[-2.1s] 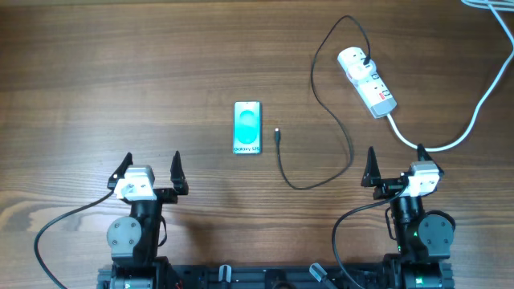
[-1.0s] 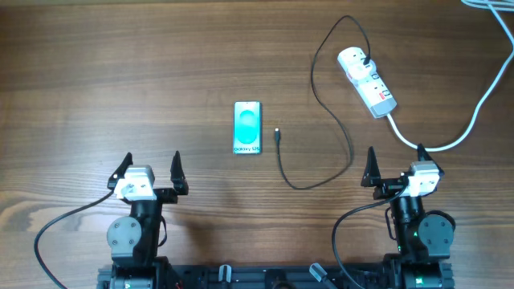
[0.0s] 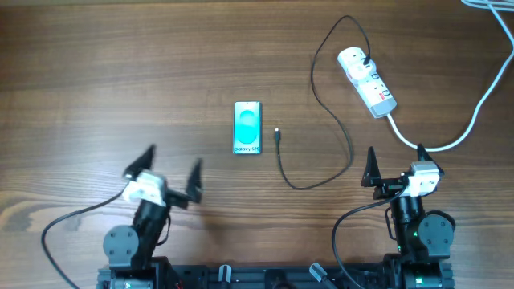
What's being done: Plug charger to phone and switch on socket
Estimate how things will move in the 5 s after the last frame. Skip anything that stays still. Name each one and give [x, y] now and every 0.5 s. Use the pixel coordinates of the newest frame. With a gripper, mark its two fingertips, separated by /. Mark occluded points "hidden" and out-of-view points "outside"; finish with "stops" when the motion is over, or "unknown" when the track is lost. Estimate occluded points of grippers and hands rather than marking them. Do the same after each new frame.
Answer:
robot's left gripper: [162, 145]/[204, 161] [223, 189]/[241, 238] [174, 144]/[209, 169] [165, 123]/[199, 130] [194, 102]/[221, 90] [211, 90]/[253, 77] [217, 90]/[259, 75] [230, 99]/[269, 85] [238, 98]/[276, 87] [227, 116]/[264, 111] [231, 125]/[267, 124]

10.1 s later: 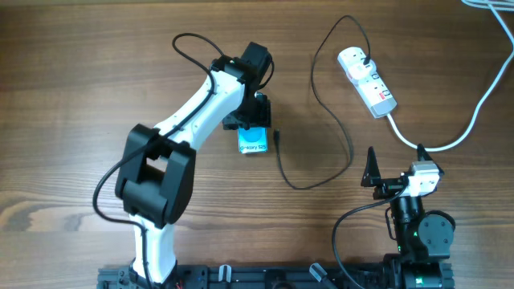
blue-screen Galaxy phone: [251, 124] [249, 127] [248, 128] [248, 128] [248, 128] [247, 128] [240, 127] [240, 129] [241, 133] stops
robot's left gripper: [241, 127]/[266, 125] [244, 121]/[274, 118] [228, 127]/[263, 116] [233, 129]/[266, 119] [234, 135]/[263, 125] [238, 135]/[261, 127] [231, 134]/[253, 125] [232, 142]/[255, 134] [228, 139]/[258, 128] [228, 141]/[257, 130] [232, 141]/[254, 132]

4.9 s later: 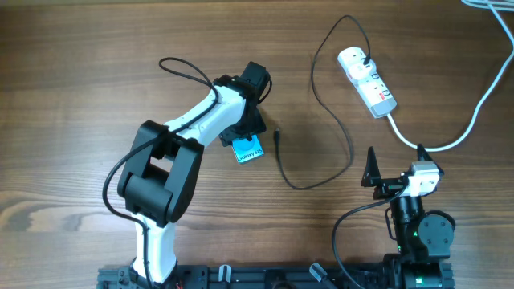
blue-screen Galaxy phone: [243, 136] [244, 136] [248, 135] [248, 135] [247, 135] [245, 135] [247, 137] [250, 130] [268, 114] [256, 94] [251, 91]
robot's left gripper: [232, 140]/[254, 132] [232, 143]/[255, 134] [230, 141]/[261, 128] [231, 145]/[264, 132] [233, 141]/[258, 132] [235, 140]/[257, 132] [237, 144]/[259, 135] [239, 137]/[260, 124] [267, 122]/[279, 101] [251, 105]/[252, 78] [241, 99]/[240, 71]
robot's right gripper: [371, 148]/[416, 145] [371, 148]/[416, 145] [371, 148]/[416, 145] [371, 148]/[416, 145] [371, 148]/[416, 145] [371, 148]/[416, 145] [371, 148]/[416, 145] [371, 148]/[416, 145] [371, 148]/[416, 145] [371, 148]/[416, 145] [358, 158]/[394, 136]

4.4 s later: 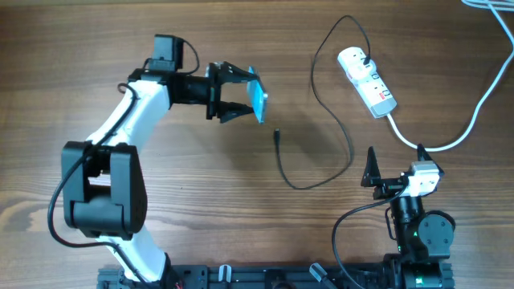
blue-screen Galaxy phone: [257, 95] [251, 92] [246, 89] [242, 87] [241, 85] [241, 83] [242, 83] [257, 76] [267, 85] [269, 85] [275, 82]
robot's left gripper: [255, 108]/[258, 81] [241, 99]/[240, 71] [241, 99]/[240, 71] [241, 99]/[240, 71] [241, 98]/[240, 70] [241, 97]/[240, 69] [241, 97]/[239, 69] [240, 99]/[239, 59] [254, 83]/[254, 50] [260, 79]/[261, 56] [269, 77]/[271, 55]
robot's right gripper: [371, 148]/[416, 145] [361, 156]/[399, 136] [331, 105]/[350, 88] [233, 120]/[265, 107] [235, 93]/[263, 86] [236, 92]/[257, 87] [247, 89]/[248, 88] [260, 81]/[261, 81] [270, 87]/[270, 88] [271, 86]/[271, 88] [277, 83]/[277, 84]

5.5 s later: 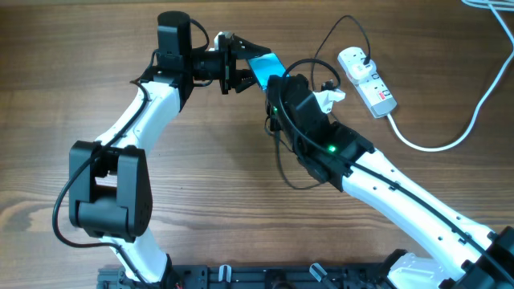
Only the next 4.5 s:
blue-screen Galaxy phone: [272, 77] [273, 76] [265, 73] [230, 77] [191, 100] [152, 115] [151, 115] [150, 114] [150, 113] [175, 78]
robot's left gripper: [268, 74]/[270, 54] [268, 70]/[269, 57] [268, 63]/[268, 62] [221, 77]/[221, 77] [189, 91]/[189, 90] [142, 107]/[143, 107] [141, 106]/[142, 106] [142, 105]/[142, 105] [142, 104]/[142, 104] [170, 75]/[170, 75]
robot's right gripper: [273, 78]/[273, 79] [272, 78]/[272, 79] [266, 62]/[267, 87] [310, 59]/[334, 91] [291, 124]/[327, 126] [280, 147]/[297, 145] [273, 145]/[287, 144] [280, 144]/[289, 144] [279, 142]/[283, 142] [278, 144]/[278, 144]

